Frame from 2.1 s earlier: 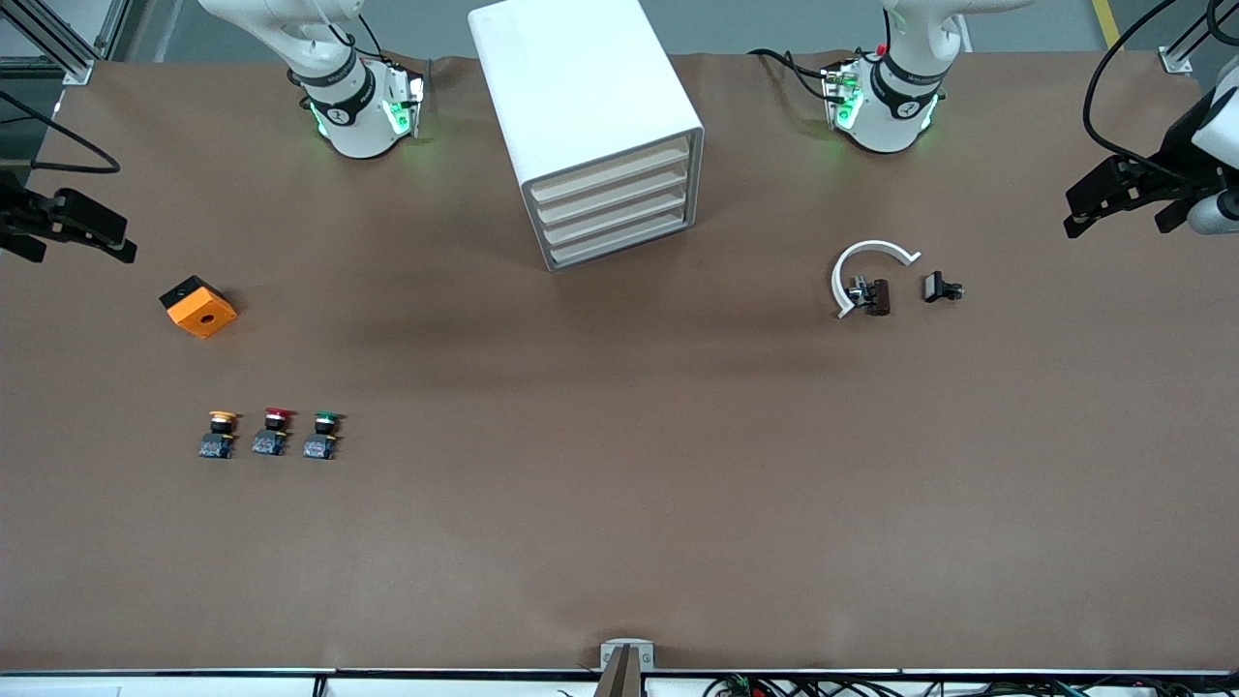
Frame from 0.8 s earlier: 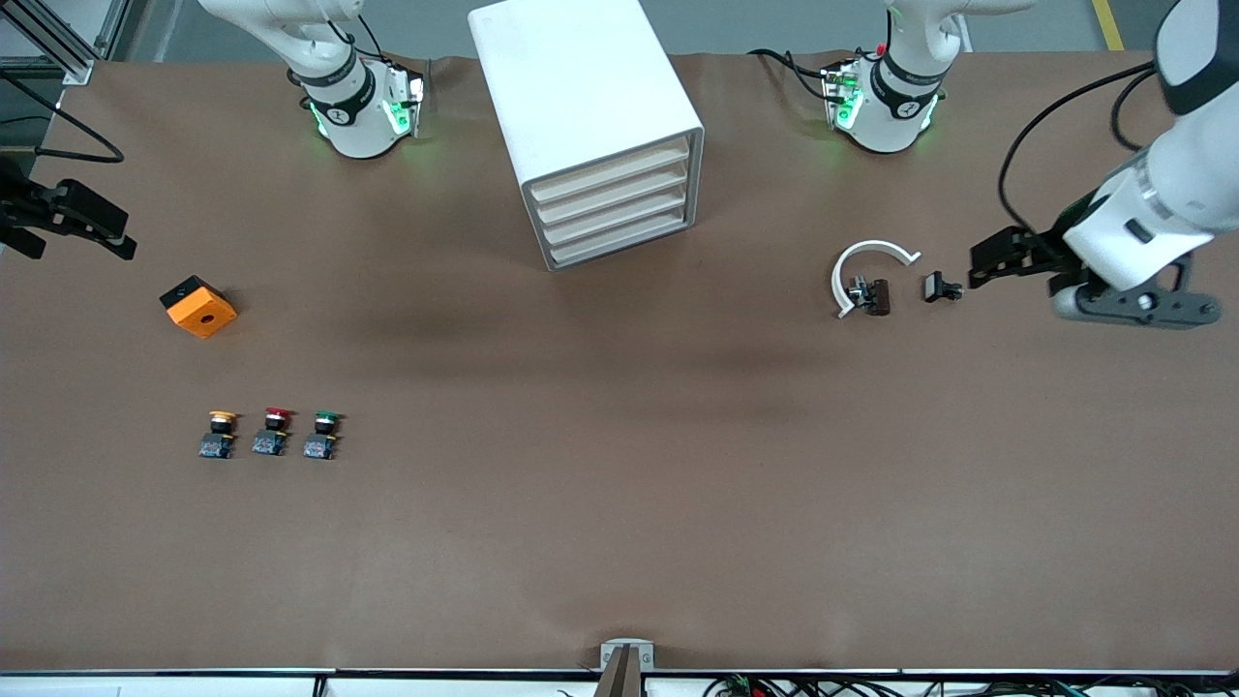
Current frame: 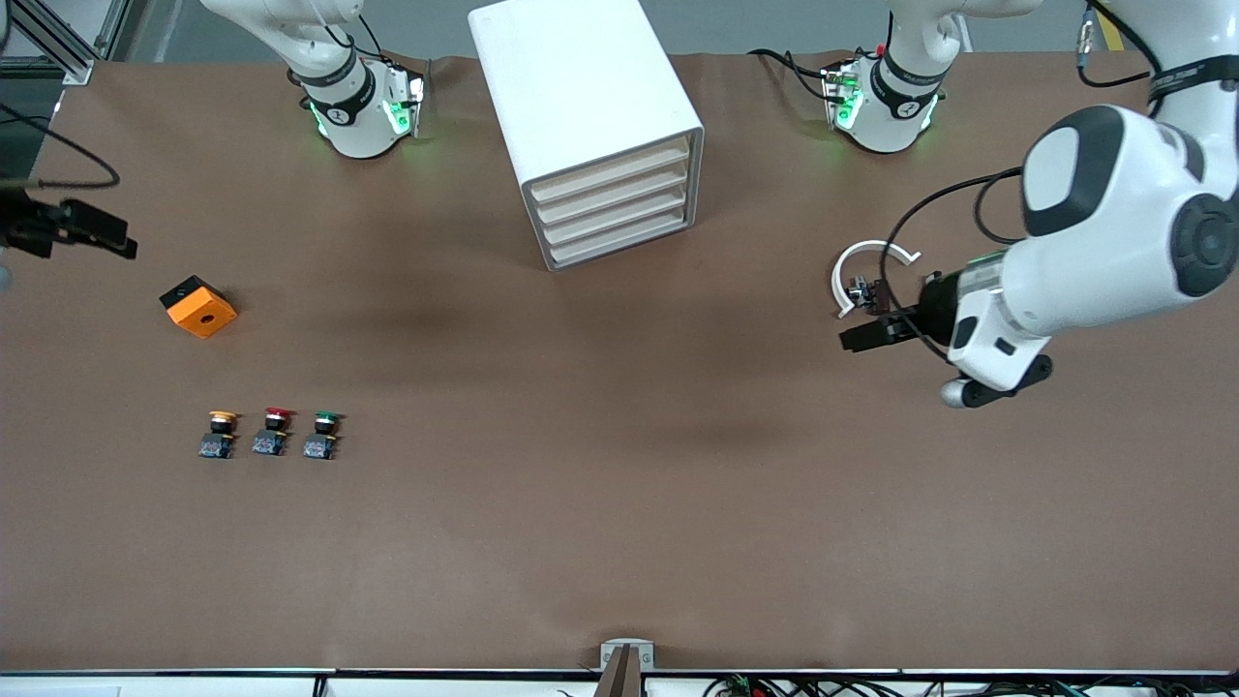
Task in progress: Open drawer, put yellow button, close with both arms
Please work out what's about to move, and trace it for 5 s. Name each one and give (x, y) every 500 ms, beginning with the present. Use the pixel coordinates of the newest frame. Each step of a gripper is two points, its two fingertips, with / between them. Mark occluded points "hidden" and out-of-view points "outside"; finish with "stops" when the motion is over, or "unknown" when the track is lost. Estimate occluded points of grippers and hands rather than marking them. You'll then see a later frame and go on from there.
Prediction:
yellow push button: (219, 434) (219, 434) (219, 434) (219, 434) (219, 434) (219, 434) (219, 434) (216, 433) (206, 428) (232, 404) (288, 376)
robot's left gripper: (842, 341)/(896, 321) (763, 347)/(802, 301) (706, 336)/(715, 275) (711, 300)/(700, 240) (695, 268)/(678, 215) (657, 249)/(647, 198) (638, 226)/(631, 185) (627, 207)/(621, 175) (619, 180)/(615, 160) stops
robot's right gripper: (55, 258)/(133, 259) (106, 356)/(174, 358) (152, 403)/(210, 405) (180, 420)/(234, 420) (182, 430)/(235, 428) (191, 438)/(242, 434) (209, 438)/(234, 436) (206, 444)/(231, 439) (195, 434)/(221, 429) (216, 412)/(245, 405) (273, 380)/(303, 372)

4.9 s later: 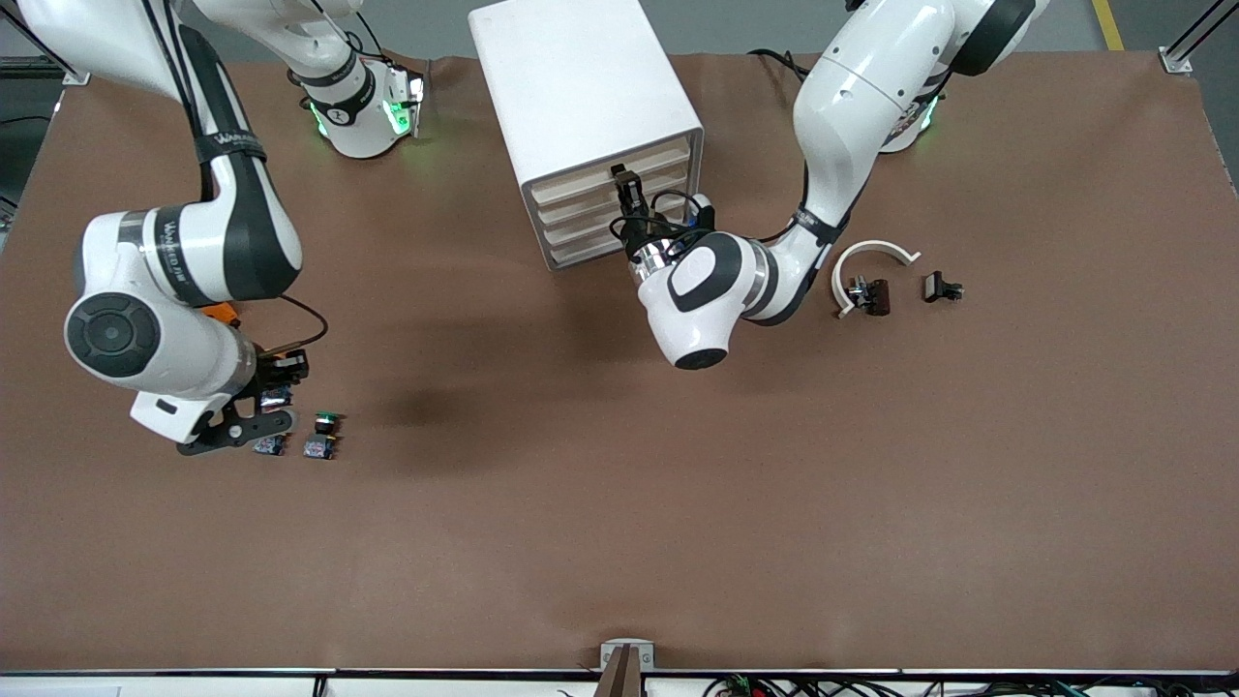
yellow push button: (277, 381) (356, 342) (526, 230) (581, 197) (608, 191) (626, 196) stops
white cabinet drawer: (591, 108) (613, 163) (619, 177) stops
robot's left gripper: (615, 170)/(614, 164) (640, 213)/(639, 207) (646, 236)/(645, 228) (661, 274)/(658, 240) (689, 310)/(688, 267) (730, 338)/(737, 286) (795, 356)/(815, 297) (822, 359)/(852, 301) (787, 329)/(844, 295) (715, 324)/(772, 300) (653, 292)/(706, 269)
robot's right gripper: (265, 385)/(294, 378) (343, 341)/(373, 341) (515, 228)/(542, 240) (573, 195)/(595, 214) (600, 185)/(618, 207) (618, 187)/(635, 208) (621, 193)/(637, 213) (617, 185)/(644, 219) (600, 161)/(640, 205) (528, 132)/(586, 170) (371, 143)/(444, 161)

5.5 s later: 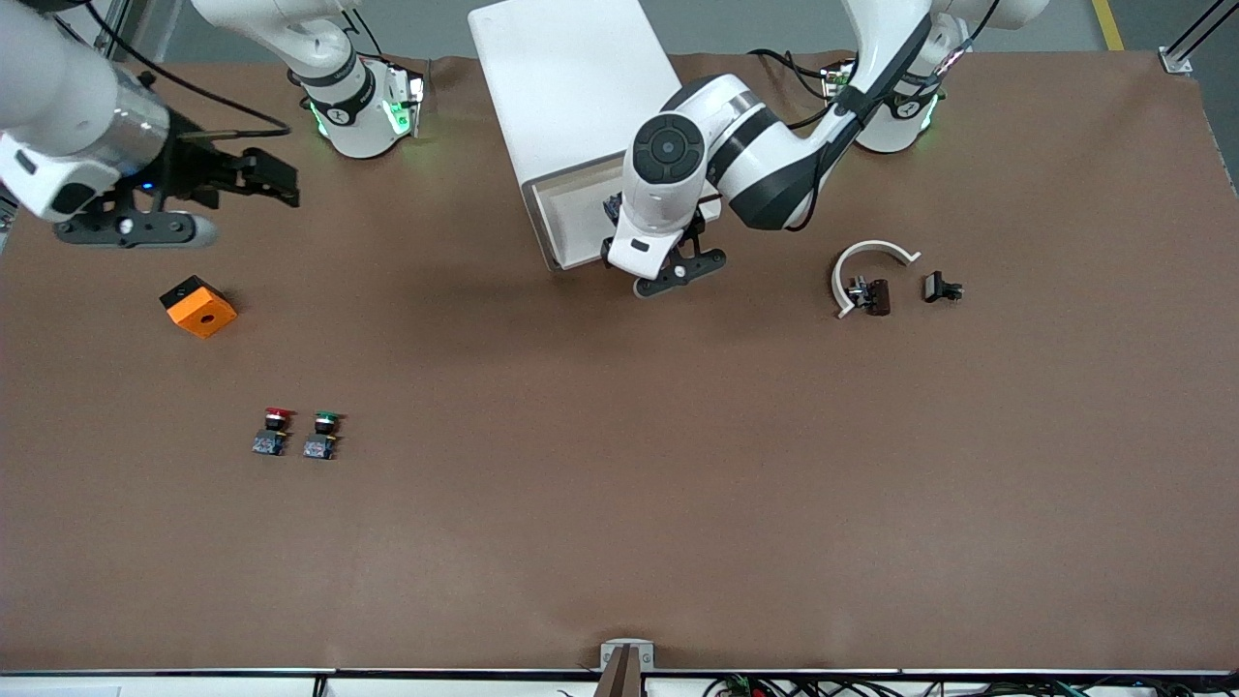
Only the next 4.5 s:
white cabinet drawer: (618, 174) (603, 139) (593, 114) stops
robot's left gripper: (623, 260)/(674, 239) (596, 219)/(647, 201) (587, 197)/(638, 179) (595, 224)/(646, 202) (694, 325)/(745, 294) (822, 383)/(876, 348) (960, 384)/(1026, 355) (1076, 266)/(1160, 245) (1075, 180)/(1159, 172) (1047, 181)/(1130, 174)
robot's right gripper: (216, 206)/(289, 203) (118, 223)/(193, 218) (64, 214)/(145, 213) stops

